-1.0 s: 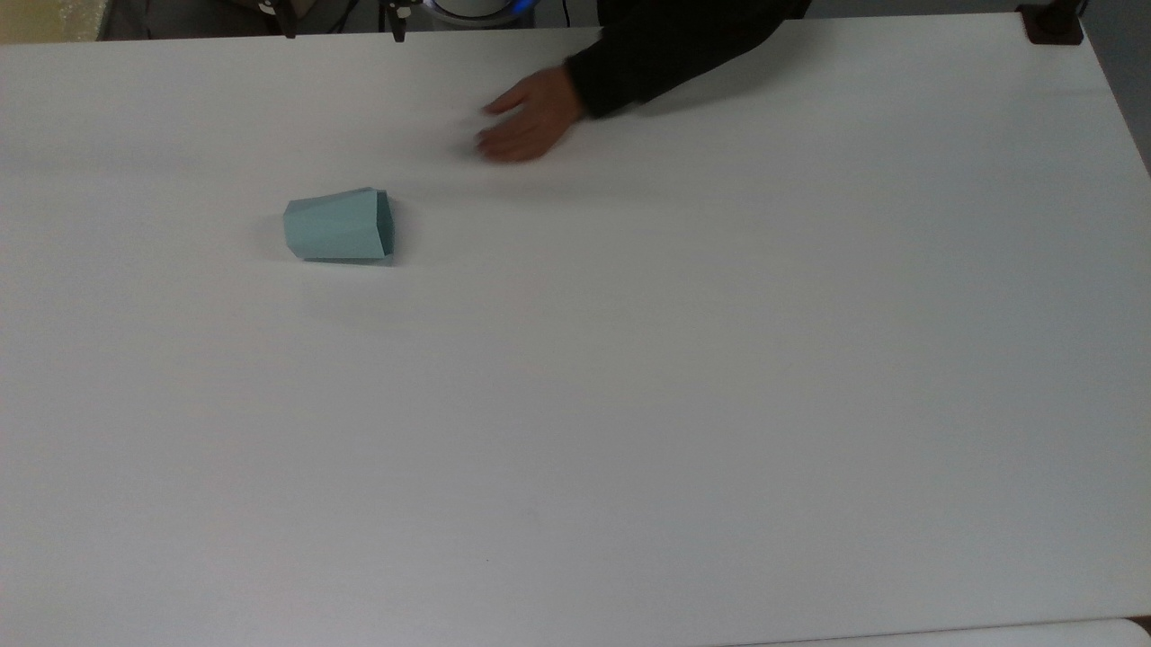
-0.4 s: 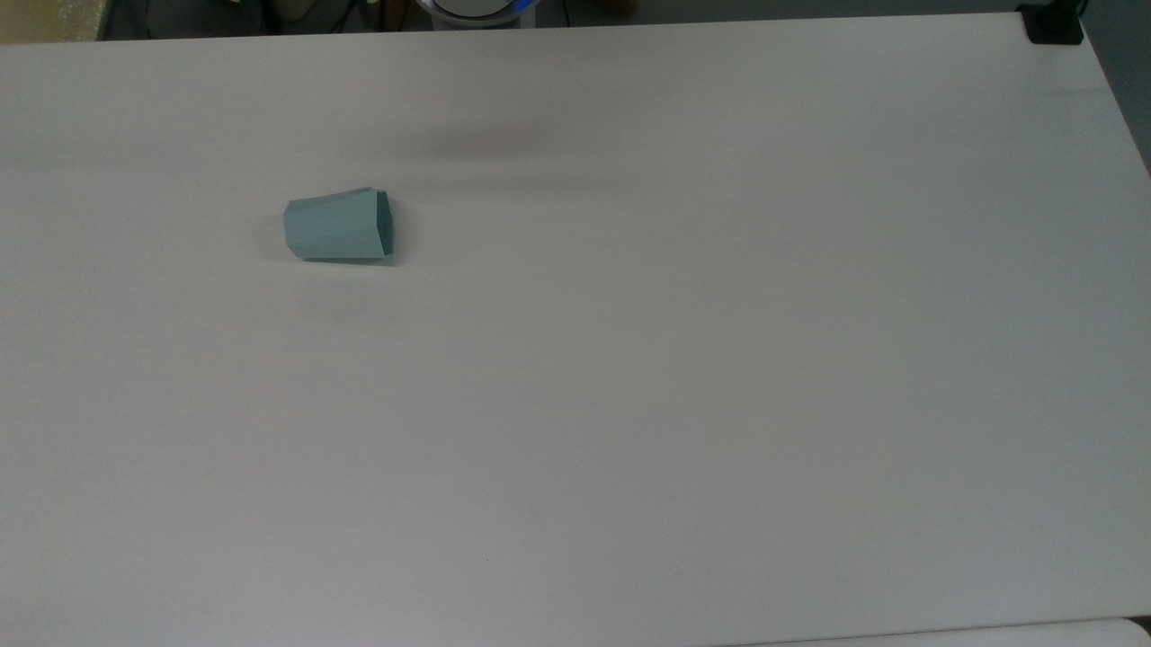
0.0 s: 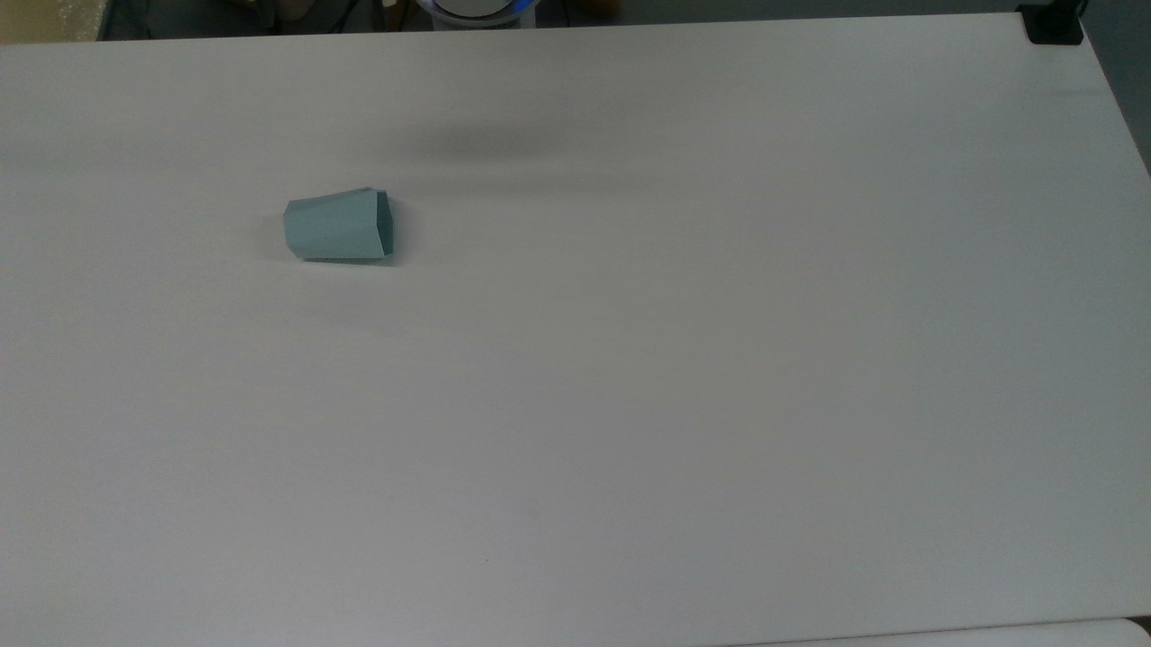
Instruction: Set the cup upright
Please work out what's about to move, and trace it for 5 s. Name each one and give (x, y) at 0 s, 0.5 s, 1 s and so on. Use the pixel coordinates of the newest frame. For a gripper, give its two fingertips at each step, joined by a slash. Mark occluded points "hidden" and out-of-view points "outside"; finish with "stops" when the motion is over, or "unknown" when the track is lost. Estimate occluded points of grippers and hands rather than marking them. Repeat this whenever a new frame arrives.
teal faceted cup: (340, 226) (340, 226) (340, 226) (340, 226) (340, 226) (340, 226) (339, 226) (332, 223) (332, 224) (354, 216) (419, 203)
black robot gripper: outside (358, 58)/(458, 99) (415, 121)/(485, 170) (382, 164)/(447, 203) (357, 176)/(418, 213) (330, 177)/(386, 218) (313, 186)/(358, 219) (320, 204)/(329, 210) (321, 206)/(327, 210) (325, 196)/(332, 202) (379, 187)/(388, 192)

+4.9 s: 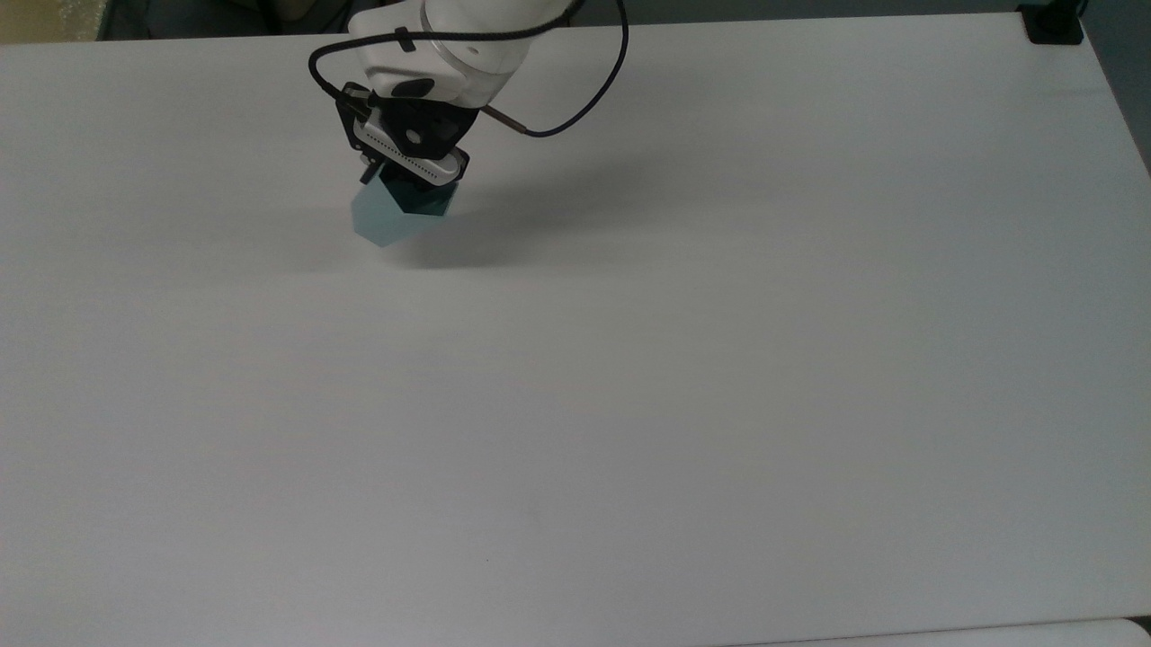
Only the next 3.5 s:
teal faceted cup: (403, 199) (473, 214) (501, 235) (507, 245) stops
black robot gripper: (363, 182)/(372, 187) (432, 205)/(443, 208) (461, 229)/(472, 230) (472, 241)/(483, 241) (460, 241)/(493, 245) (426, 212)/(500, 229) (350, 135)/(446, 155) (276, 61)/(384, 68)

